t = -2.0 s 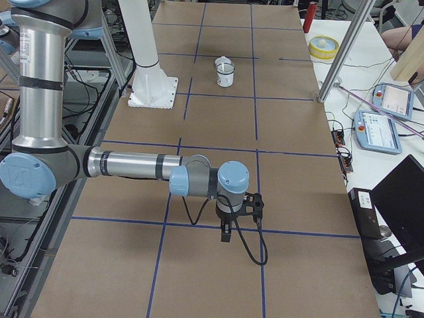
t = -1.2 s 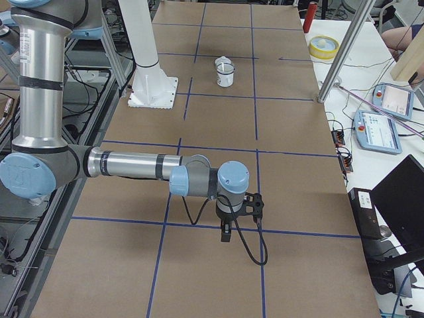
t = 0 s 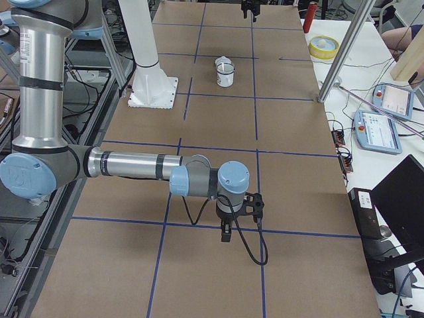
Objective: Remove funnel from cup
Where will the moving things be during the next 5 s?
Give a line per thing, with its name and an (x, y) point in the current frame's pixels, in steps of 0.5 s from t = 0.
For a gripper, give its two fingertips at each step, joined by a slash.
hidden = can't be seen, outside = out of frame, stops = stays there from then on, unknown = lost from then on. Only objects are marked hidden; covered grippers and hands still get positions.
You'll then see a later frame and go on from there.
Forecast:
clear glass funnel: (225, 70) (225, 70) (225, 70) (225, 70) (224, 69) (223, 69) (225, 64) (233, 55) (241, 46) (260, 45) (281, 48)
robot's left gripper: (243, 23)/(252, 26) (238, 37)/(249, 41) (230, 52)/(242, 57) (226, 61)/(238, 66) (226, 66)/(235, 72) (225, 69)/(232, 73) (228, 71)/(229, 71) (229, 68)/(230, 68) (244, 50)/(244, 50) (271, 42)/(272, 42) (289, 46)/(290, 46)

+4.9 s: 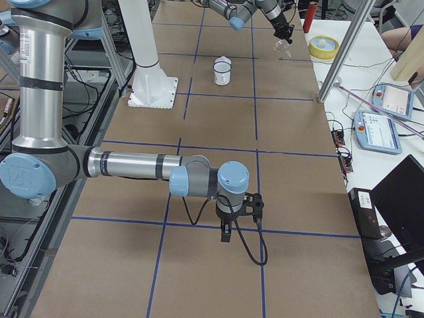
clear glass funnel: (282, 47) (277, 55) (272, 63) (272, 65) (271, 68) stops
robot's left gripper: (288, 45)/(289, 45) (284, 54)/(285, 54) (278, 61)/(278, 61) (276, 62)/(277, 62) (274, 64)/(275, 64) (267, 64)/(275, 62) (252, 57)/(261, 59) (240, 46)/(245, 52) (230, 50)/(233, 57) (223, 54)/(226, 61) (222, 55)/(224, 62)

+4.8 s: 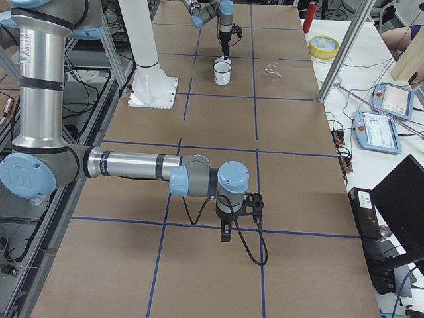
robot's left gripper: (222, 55)/(224, 61) (222, 56)/(224, 62) (222, 57)/(224, 63) (221, 58)/(222, 63) (221, 60)/(222, 62) (221, 58)/(222, 61) (221, 48)/(222, 51) (222, 50)/(223, 53) (220, 58)/(221, 61) stops

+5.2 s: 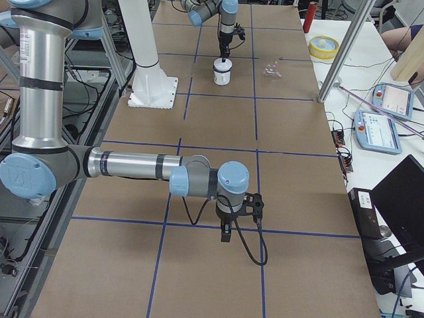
robot's left gripper: (221, 61)/(222, 64) (221, 61)/(222, 65) (220, 62)/(221, 65) (220, 62)/(221, 66) (219, 60)/(222, 66) (231, 49)/(233, 55) (250, 19)/(250, 26) outside outside outside outside

